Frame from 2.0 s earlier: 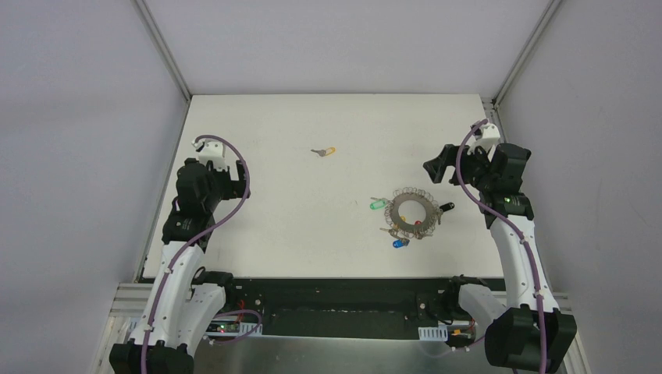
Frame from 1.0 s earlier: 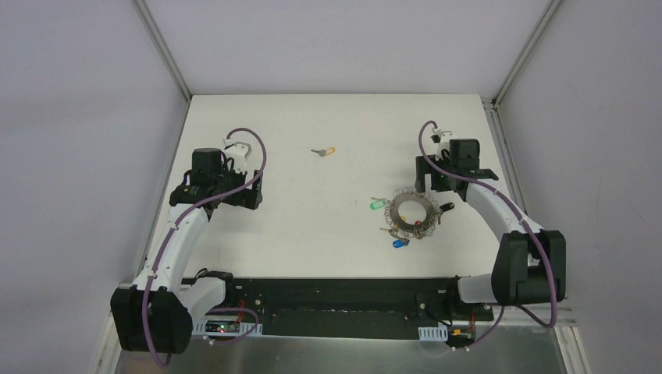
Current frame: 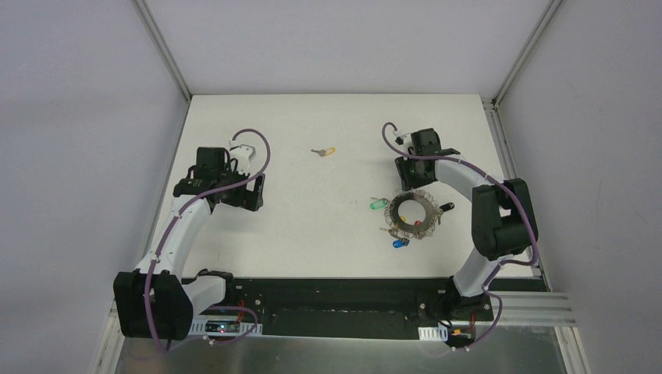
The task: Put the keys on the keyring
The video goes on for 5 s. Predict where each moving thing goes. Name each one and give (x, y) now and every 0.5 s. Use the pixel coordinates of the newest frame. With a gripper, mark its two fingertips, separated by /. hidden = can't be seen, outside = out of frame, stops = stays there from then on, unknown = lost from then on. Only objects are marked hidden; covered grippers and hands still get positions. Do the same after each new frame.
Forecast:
robot's right gripper: (404, 188)/(413, 185) (409, 191)/(417, 188) (411, 192)/(419, 190) (401, 193)/(407, 190) (394, 194)/(399, 191) (392, 196)/(394, 195) (396, 192)/(396, 192) (406, 188)/(411, 186) (407, 191)/(413, 189) (406, 196)/(410, 195) (403, 192)/(408, 191)

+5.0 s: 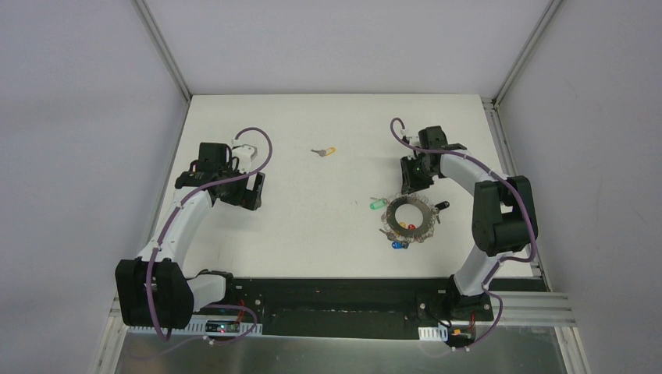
robot's right gripper: (403, 192)/(407, 191) (407, 192)/(408, 192) (418, 188)/(418, 188) (422, 188)/(422, 188) (414, 190)/(419, 189) (426, 188)/(430, 187) (414, 201)/(424, 199) (391, 211)/(397, 207) (388, 218)/(394, 212) (389, 215)/(390, 214) (393, 212)/(393, 212)

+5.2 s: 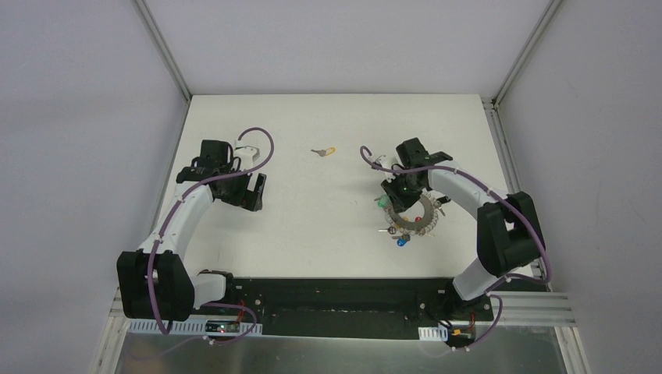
robot's right gripper: (395, 211)/(398, 209) (413, 209)/(424, 203) (428, 195)/(437, 194) (430, 192)/(435, 190) (427, 197)/(430, 196) (428, 199)/(428, 199) (431, 204)/(434, 203) (425, 196)/(433, 195) (425, 203)/(431, 201) stops

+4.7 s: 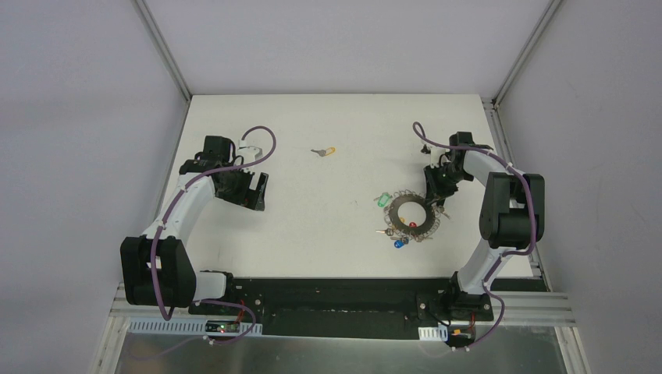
robot's left gripper: (239, 198)/(264, 207) (239, 198)/(264, 207) (239, 199)/(264, 208) (239, 198)/(264, 207) (239, 197)/(264, 206) (239, 191)/(264, 201) (241, 182)/(266, 191) stops
robot's right gripper: (427, 202)/(429, 202) (428, 201)/(429, 201) (429, 195)/(430, 195) (428, 196)/(429, 196) (428, 193)/(428, 193) (427, 186)/(427, 186) (427, 196)/(427, 196) (425, 205)/(426, 205) (426, 202)/(429, 201) stops

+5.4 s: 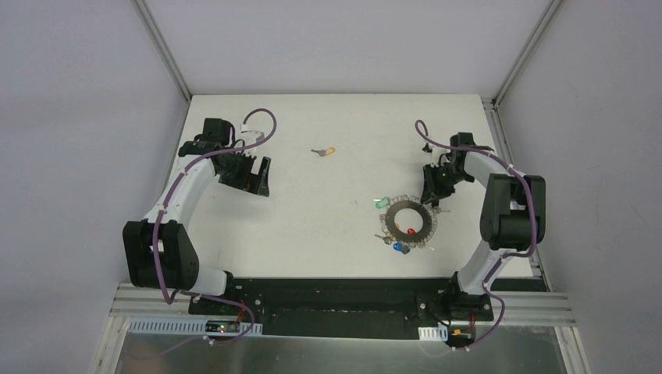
large metal keyring with tagged keys: (409, 221) (410, 215) (412, 209) (371, 173) (369, 173) (342, 162) (345, 169) stops
robot's left gripper: (244, 184)/(269, 193) (244, 185)/(269, 193) (247, 178)/(271, 186) (283, 141)/(299, 157) (323, 127)/(329, 140) (346, 135)/(348, 141) (352, 136)/(353, 137) (354, 137)/(354, 138) (354, 138)/(355, 140) (353, 141)/(355, 144) (331, 127)/(340, 134)
robot's right gripper: (422, 202)/(425, 201) (423, 201)/(423, 201) (425, 183)/(425, 183) (378, 156)/(378, 156) (359, 143)/(359, 143) (352, 138)/(352, 138) (351, 140)/(351, 140) (353, 140)/(353, 140) (353, 140)/(353, 140) (353, 139)/(353, 139) (352, 145)/(352, 145)

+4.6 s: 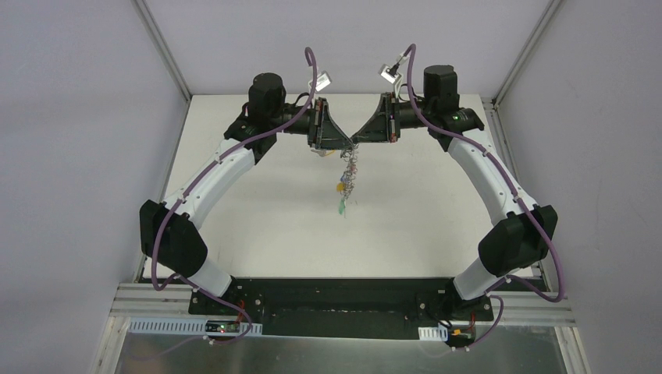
large metal keyring with tagged keys: (349, 173) (348, 170) (348, 167) (346, 174) (348, 180) (354, 185) (355, 188) (358, 198) (359, 204) (361, 209) (363, 211)
robot's left gripper: (353, 141)/(355, 144) (331, 127)/(340, 134) (329, 132)/(339, 139) (333, 134)/(341, 142) (340, 137)/(346, 147) (338, 152)/(342, 166) (342, 168)/(346, 183) (345, 168)/(350, 181) (341, 162)/(348, 178) (360, 170)/(361, 181) (366, 177)/(366, 186)
robot's right gripper: (353, 139)/(353, 139) (352, 145)/(352, 145) (353, 142)/(353, 142) (355, 144)/(355, 144) (352, 154)/(352, 154) (357, 156)/(357, 156) (359, 164)/(359, 164) (360, 173)/(360, 173) (365, 185)/(365, 185) stops

